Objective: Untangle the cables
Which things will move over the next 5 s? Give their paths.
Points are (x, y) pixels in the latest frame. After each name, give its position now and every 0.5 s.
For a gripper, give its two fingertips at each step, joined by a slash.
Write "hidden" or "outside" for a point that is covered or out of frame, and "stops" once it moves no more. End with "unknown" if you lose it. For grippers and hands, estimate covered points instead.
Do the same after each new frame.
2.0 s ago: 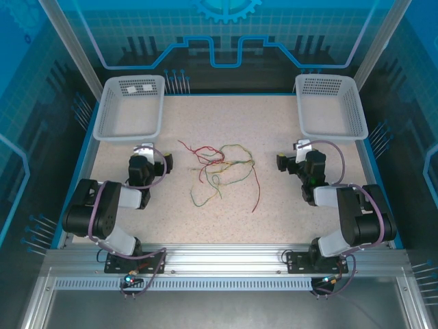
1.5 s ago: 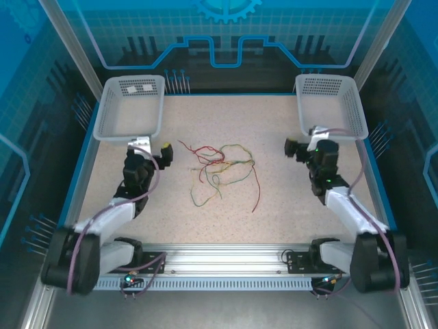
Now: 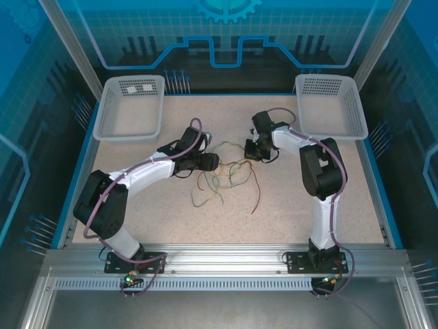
yellow-green cable: (233, 158) (234, 150) (232, 143) (226, 137) (222, 133) (220, 131) (223, 135) (229, 142) (223, 138) (196, 131) (201, 134)
yellow-green cable: (227, 154) (230, 148) (229, 142) (223, 136) (219, 131) (217, 129) (221, 132) (226, 138) (223, 134) (201, 128) (207, 131)
yellow-green cable: (208, 186) (213, 191) (216, 194) stops
robot's left gripper: (201, 160)/(214, 162) (200, 158)/(214, 160) (194, 144)/(209, 146) (209, 137)/(222, 144) (223, 142)/(232, 149) (223, 140)/(223, 140) (227, 145)/(227, 145) (230, 150)/(230, 150) (229, 151)/(229, 151) (185, 134)/(185, 134) (201, 137)/(201, 137)
robot's right gripper: (247, 158)/(248, 158) (252, 146)/(252, 146) (249, 131)/(249, 131) (239, 124)/(239, 124) (227, 128)/(227, 128) (228, 129)/(239, 128) (230, 152)/(245, 138) (230, 149)/(235, 141) (239, 139)/(239, 139) (277, 130)/(277, 130) (243, 141)/(254, 132)

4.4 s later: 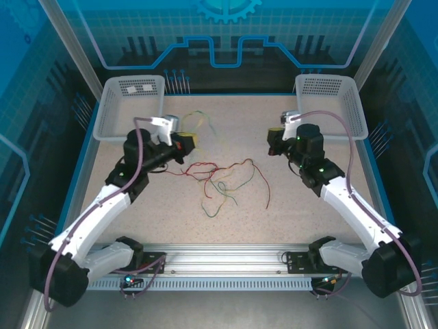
yellow-green cable: (196, 130) (197, 134) (217, 134) (236, 134) (256, 134) (276, 134) (296, 133) (357, 143) (352, 132) (332, 117) (333, 112)
yellow-green cable: (200, 127) (205, 132) (214, 131) (222, 130) (228, 129) (219, 129) (211, 129) (169, 126) (183, 117) (216, 115) (221, 123)
robot's left gripper: (196, 136)/(197, 136) (194, 136)/(195, 136) (221, 149)/(222, 149) (213, 147)/(213, 147) (193, 139)/(193, 139) (166, 133)/(167, 133) (158, 132)/(158, 132) (143, 133)/(144, 133) (156, 127)/(157, 127) (188, 128)/(188, 128) (190, 133)/(191, 133)
robot's right gripper: (269, 131)/(269, 131) (252, 137)/(262, 132) (225, 146)/(234, 134) (233, 136)/(233, 136) (257, 137)/(257, 136) (287, 135)/(288, 135) (334, 138)/(334, 139) (367, 149)/(367, 149) (353, 138)/(353, 138) (334, 126)/(335, 127) (340, 113)/(340, 113)

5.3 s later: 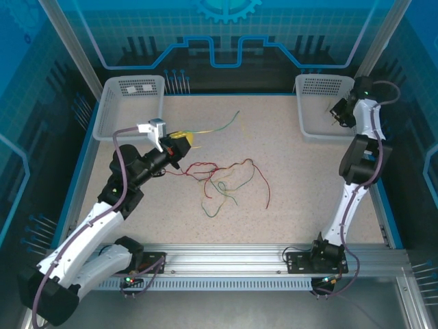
yellow-green cable: (217, 128) (219, 130) (222, 129) (225, 133) (228, 138) (231, 143) (231, 143) (231, 143) (247, 139) (259, 138) (262, 139)
robot's left gripper: (191, 133)/(191, 134) (193, 134)/(193, 134) (194, 135)/(195, 135) (195, 135)/(196, 135) (206, 139)/(206, 139) (213, 139)/(214, 140) (211, 136)/(212, 136) (209, 133)/(209, 133) (234, 146)/(234, 147) (260, 157)/(260, 157) (261, 159)/(261, 160)
robot's right gripper: (336, 119)/(336, 119) (329, 126)/(330, 126) (323, 120)/(330, 124) (334, 90)/(348, 97) (274, 123)/(294, 119) (243, 134)/(253, 128) (235, 156)/(242, 140) (240, 159)/(240, 156) (248, 128)/(248, 128) (254, 119)/(255, 119) (258, 121)/(263, 121)

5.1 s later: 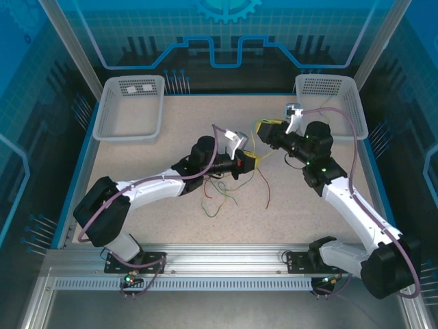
yellow-green cable: (263, 139) (259, 137) (259, 137) (264, 135) (290, 126) (315, 116) (329, 111) (325, 112) (324, 114) stops
robot's left gripper: (259, 159)/(259, 160) (254, 154)/(255, 154) (261, 163)/(261, 164) (258, 161)/(259, 164) (233, 148)/(245, 161) (212, 143)/(229, 157) (212, 146)/(229, 160) (211, 146)/(229, 160) (211, 147)/(229, 161) (198, 146)/(218, 149) (202, 163)/(216, 166)
robot's right gripper: (258, 123)/(264, 122) (248, 132)/(253, 129) (248, 126)/(251, 125) (253, 125)/(253, 125) (285, 115)/(285, 115) (331, 108)/(332, 108) (350, 93)/(350, 93) (336, 86)/(340, 92) (333, 103)/(350, 118) (280, 111)/(303, 116) (254, 165)/(271, 155)

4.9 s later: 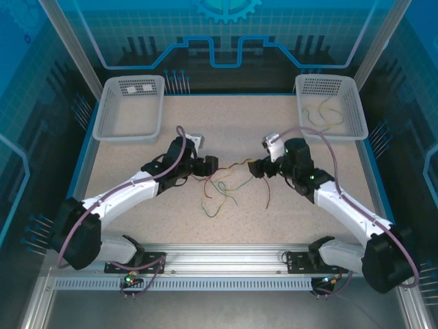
red cable: (202, 173) (202, 173) (202, 173) (202, 168) (202, 163) (206, 155) (220, 146) (225, 144) (228, 141) (234, 136) (239, 131)
red cable: (234, 175) (234, 175) (234, 175) (228, 172) (222, 170) (211, 167) stops
yellow-green cable: (216, 194) (216, 194) (216, 194) (212, 195) (208, 195) (201, 197) stops
yellow-green cable: (231, 178) (231, 178) (231, 178) (224, 176) (216, 175) (206, 175) stops
robot's left gripper: (197, 159)/(215, 162) (207, 165)/(220, 169) (209, 171)/(217, 173) (213, 170)/(214, 170) (212, 157)/(212, 157) (212, 150)/(212, 150) (230, 144)/(230, 144) (233, 143)/(233, 143) (232, 141)/(235, 143) (203, 136)/(220, 143) (220, 148)/(232, 160)
robot's right gripper: (250, 161)/(267, 151) (256, 162)/(274, 154) (268, 156)/(289, 150) (270, 155)/(291, 150) (271, 155)/(292, 150) (270, 155)/(291, 150) (243, 162)/(257, 142) (224, 176)/(232, 156) (227, 162)/(227, 162) (239, 151)/(239, 151) (240, 150)/(240, 150)

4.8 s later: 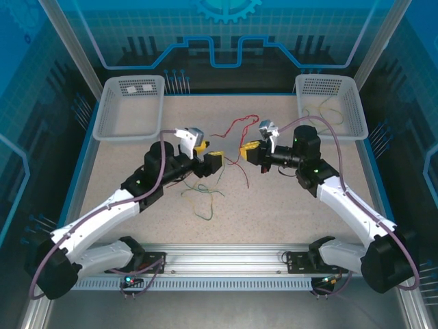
red cable: (239, 132) (239, 130) (237, 130) (229, 127) (144, 133) (172, 135) (201, 141) (215, 145) (226, 143) (234, 128) (238, 125)
robot's left gripper: (209, 144)/(223, 153) (233, 149)/(243, 163) (230, 149)/(231, 149) (189, 135)/(189, 135) (166, 138)/(166, 138) (171, 136)/(171, 136) (200, 136)/(200, 136) (219, 138)/(219, 138) (224, 141)/(224, 141) (197, 132)/(214, 142) (211, 133)/(225, 139)
robot's right gripper: (241, 150)/(241, 150) (237, 148)/(237, 148) (240, 149)/(240, 149) (265, 142)/(265, 142) (291, 136)/(291, 136) (285, 139)/(292, 139) (241, 164)/(254, 143) (228, 155)/(243, 138) (227, 143)/(230, 139) (240, 126)/(240, 126) (248, 126)/(248, 126)

